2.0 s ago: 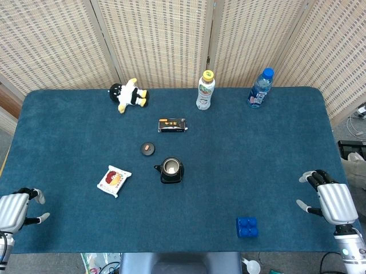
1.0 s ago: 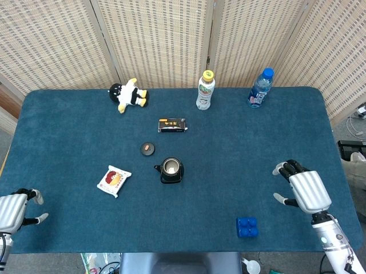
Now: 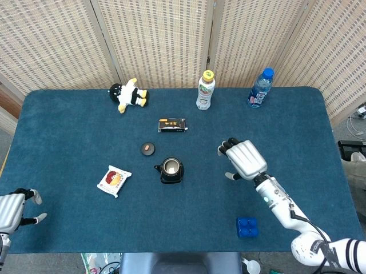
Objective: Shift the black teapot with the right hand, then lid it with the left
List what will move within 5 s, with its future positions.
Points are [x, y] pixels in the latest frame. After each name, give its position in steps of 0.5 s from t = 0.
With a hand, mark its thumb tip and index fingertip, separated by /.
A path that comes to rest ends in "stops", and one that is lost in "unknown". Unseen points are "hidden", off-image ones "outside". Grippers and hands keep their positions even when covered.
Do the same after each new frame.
left robot hand: [46, 214]/[40, 203] [42, 213]/[35, 202] [36, 212]/[29, 201] [32, 211]/[24, 201] stops
right robot hand: [226, 174]/[219, 154] [199, 177]/[190, 159] [182, 183]/[171, 162] [174, 189]/[164, 171] [172, 191]/[164, 174] [171, 193]/[165, 176] [171, 195]/[167, 178] [171, 195]/[167, 180] [170, 195]/[167, 180] stops

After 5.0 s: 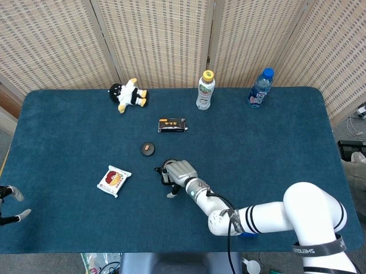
black teapot: [172, 172] [171, 174] [171, 174] [168, 176] [165, 179] [163, 180] [161, 182] [160, 185] stops
right robot hand: [168, 196]/[166, 182] [166, 187]/[166, 179] [166, 176]/[165, 171] [163, 174]/[164, 168] [160, 176]/[161, 169] [157, 177]/[158, 170] [154, 180]/[154, 172] [155, 182]/[154, 174] [156, 182]/[155, 175] [157, 183]/[156, 175] [161, 199]/[155, 176]

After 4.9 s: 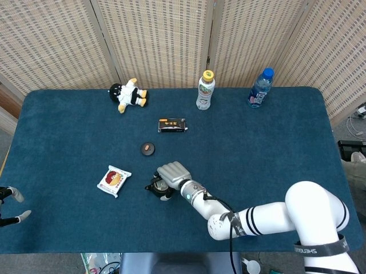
left robot hand: [30, 211]/[22, 201] [30, 211]/[22, 201] [31, 212]/[23, 201] [32, 212]/[24, 201] [34, 212]/[26, 202] [38, 213]/[31, 203] [42, 214]/[36, 204] [48, 215]/[42, 204] [56, 213]/[52, 200] [72, 203]/[76, 180] [91, 185]/[98, 161]
right robot hand: [161, 199]/[156, 176] [162, 198]/[155, 176] [163, 198]/[156, 176] [167, 198]/[159, 177] [183, 189]/[175, 169] [224, 182]/[215, 159] [265, 189]/[259, 162] [289, 193]/[289, 165] [298, 194]/[304, 166] [299, 195]/[305, 167] [302, 195]/[309, 168]

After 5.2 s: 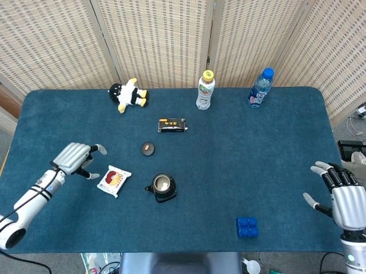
left robot hand: [99, 175]/[106, 154] [111, 164]/[117, 143] [121, 158]/[128, 139] [131, 157]/[137, 139] [140, 158]/[146, 139] [144, 158]/[149, 140] [145, 158]/[150, 139] [146, 158]/[150, 140] stops
right robot hand: [304, 194]/[312, 168] [307, 192]/[315, 166] [309, 191]/[317, 165] [312, 190]/[320, 165] [315, 190]/[324, 164] [316, 189]/[326, 163] stops

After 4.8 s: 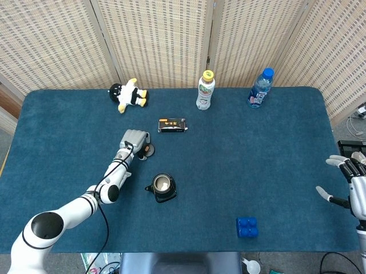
round black teapot lid: [148, 150] [148, 150] [148, 150] [148, 151] [146, 156] [147, 164] [151, 172] [156, 179] [159, 182] stops
left robot hand: [146, 158]/[149, 143] [146, 159]/[149, 143] [147, 158]/[149, 143] [146, 160]/[149, 144] [144, 165]/[147, 147] [145, 174]/[149, 155] [148, 182]/[154, 163] [153, 189]/[159, 170] [156, 192]/[163, 174] stops
right robot hand: [317, 187]/[327, 161] [317, 187]/[327, 161] [315, 188]/[325, 162] [313, 189]/[321, 163] [309, 192]/[317, 165] [307, 193]/[314, 166] [308, 193]/[315, 166] [309, 193]/[316, 167] stops

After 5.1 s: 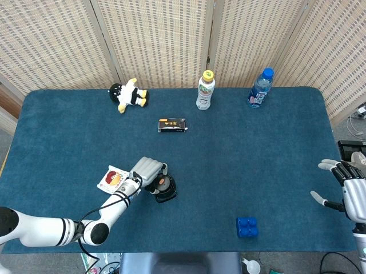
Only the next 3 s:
left robot hand: [159, 192]/[165, 174] [159, 192]/[165, 174] [159, 192]/[166, 173] [154, 188]/[162, 169] [127, 182]/[136, 161] [106, 187]/[114, 166] [98, 193]/[102, 172]

